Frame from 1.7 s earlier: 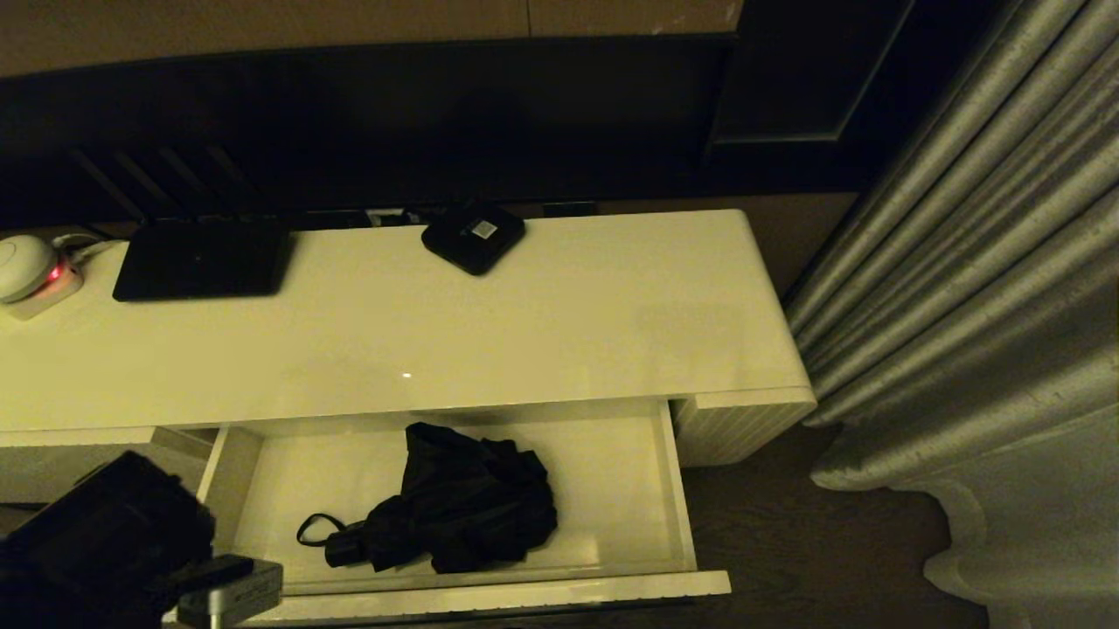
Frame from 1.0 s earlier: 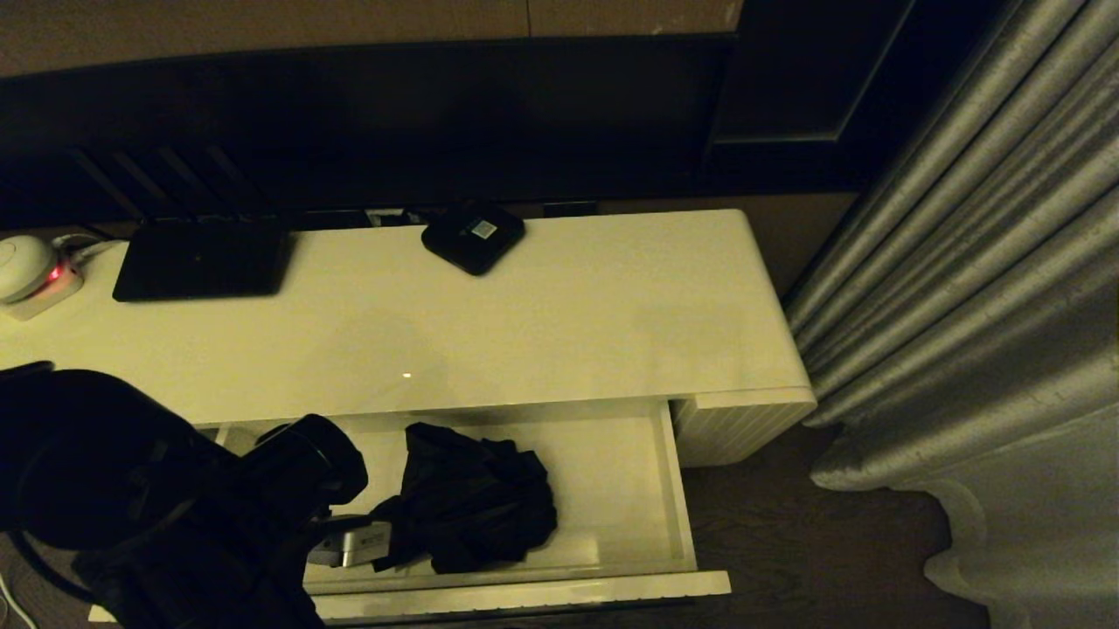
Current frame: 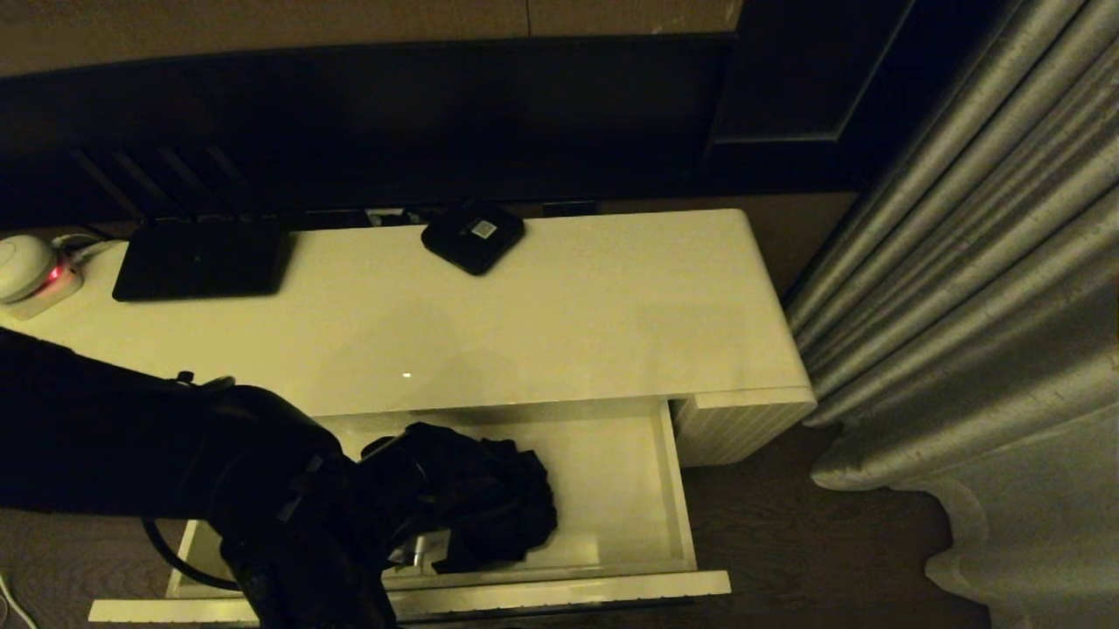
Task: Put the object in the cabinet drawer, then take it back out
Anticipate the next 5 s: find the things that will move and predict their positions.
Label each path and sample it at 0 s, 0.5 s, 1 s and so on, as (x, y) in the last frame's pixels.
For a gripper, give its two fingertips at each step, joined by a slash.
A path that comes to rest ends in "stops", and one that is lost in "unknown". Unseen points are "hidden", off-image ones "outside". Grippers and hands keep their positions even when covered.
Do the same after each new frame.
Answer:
white cabinet drawer: (437, 514) (437, 507) (437, 489) (437, 476) (437, 458) (437, 442) (437, 432) (437, 410) (437, 395) stops
black folded umbrella: (451, 507) (451, 500) (451, 482) (453, 469) (454, 450) (455, 433) (455, 423) (456, 400) hidden hidden hidden
robot's left gripper: outside outside (433, 597)/(434, 597) (437, 566)/(438, 566) (437, 532)/(438, 533) (432, 515)/(434, 516) (445, 498)/(447, 498) (457, 468)/(459, 468) (458, 440)/(460, 440) (450, 432)/(452, 432) (409, 448)/(410, 448)

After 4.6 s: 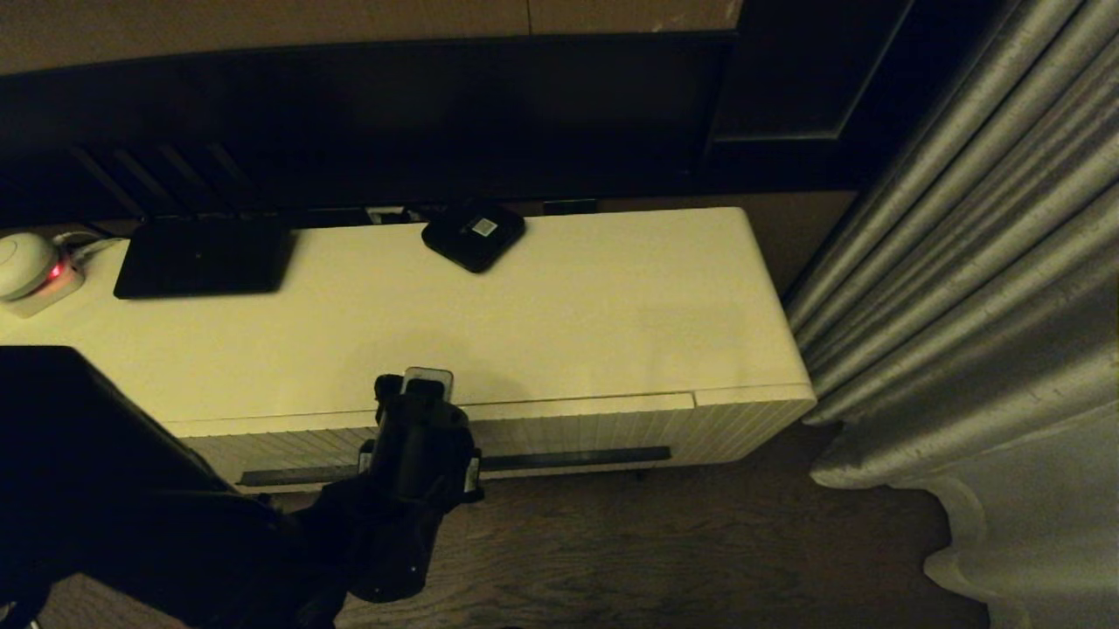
robot's left gripper: (445, 431)/(447, 431) (396, 459)/(398, 459) (360, 549)/(361, 551) (408, 564)/(409, 566) (440, 551)/(445, 582) (445, 542)/(453, 620) (461, 525)/(460, 618) (463, 505)/(456, 598) (472, 494)/(466, 584) (472, 487)/(467, 573) (475, 473)/(471, 556)

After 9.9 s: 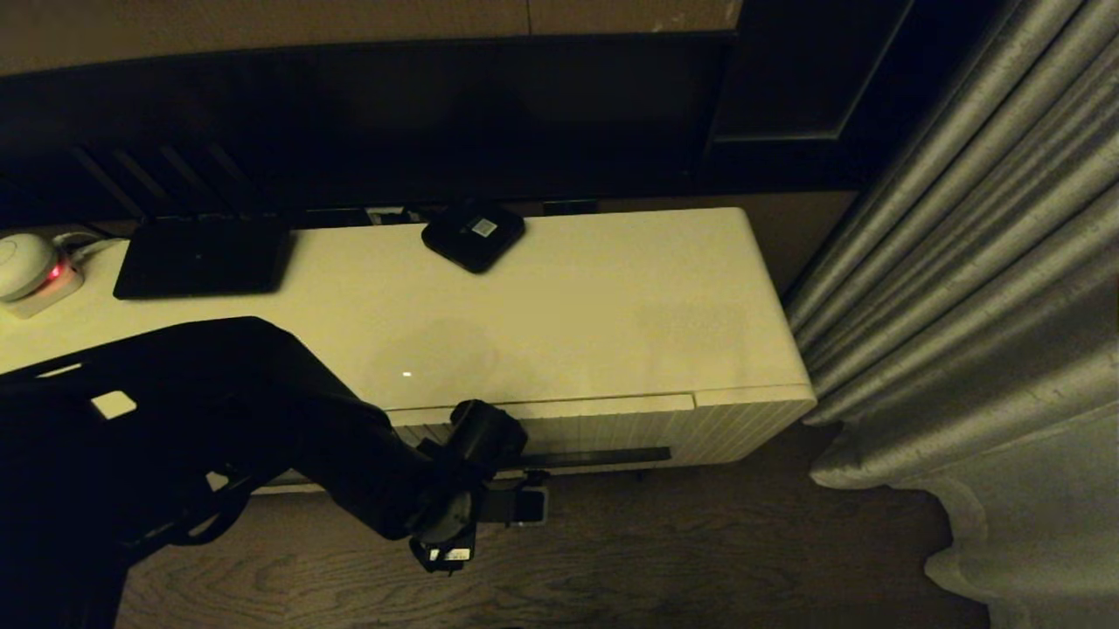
robot's left gripper: (483, 468)/(477, 548) (476, 485)/(467, 570) (467, 506)/(454, 598) (470, 516)/(456, 617) (471, 491)/(461, 590) (440, 461)/(453, 516) (422, 431)/(424, 432) (435, 434)/(437, 435) (437, 441)/(439, 441) (446, 430)/(448, 430) (450, 421)/(452, 421)

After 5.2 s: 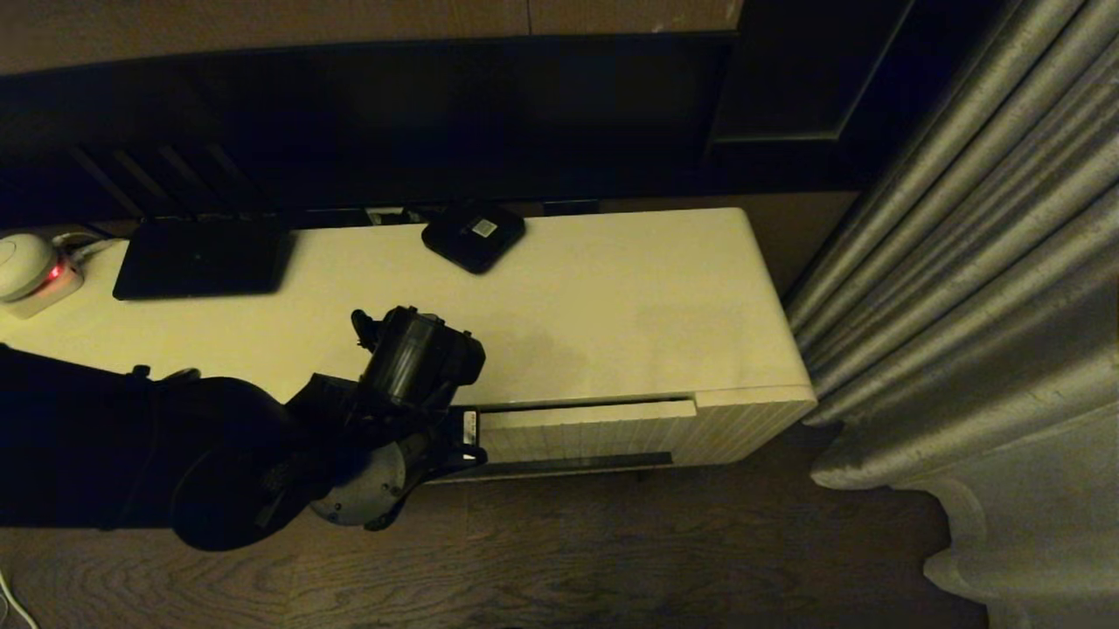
white cabinet drawer: (437, 398) (437, 398) (437, 398) (437, 398) (437, 402) (437, 408) (437, 429) (437, 452) (437, 470) (437, 488) (437, 492)
black folded umbrella: hidden hidden hidden hidden hidden (456, 398) (455, 421) (454, 443) (452, 461) (451, 479) (451, 483)
robot's left gripper: (450, 421)/(452, 421) (453, 408)/(454, 408) (455, 409)/(457, 408) (461, 399)/(462, 399) (460, 408)/(462, 408) (461, 426)/(463, 426) (466, 448)/(467, 448) (472, 479)/(474, 479) (473, 512)/(475, 512) (470, 549)/(472, 549) (472, 562)/(473, 561)

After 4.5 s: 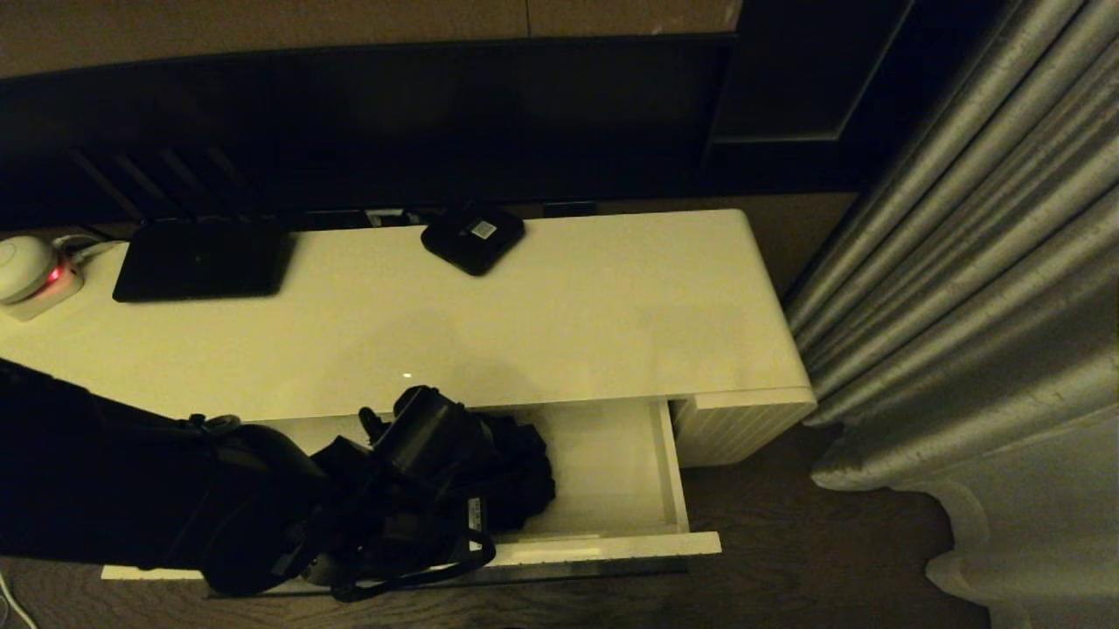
robot's left gripper: (470, 546)/(472, 546) (471, 563)/(473, 563) (477, 531)/(479, 531) (461, 500)/(463, 500) (444, 470)/(446, 471) (429, 470)/(429, 471) (432, 478)/(435, 495) (459, 436)/(469, 500) (468, 439)/(473, 478) (469, 458)/(469, 460) (450, 444)/(453, 472)

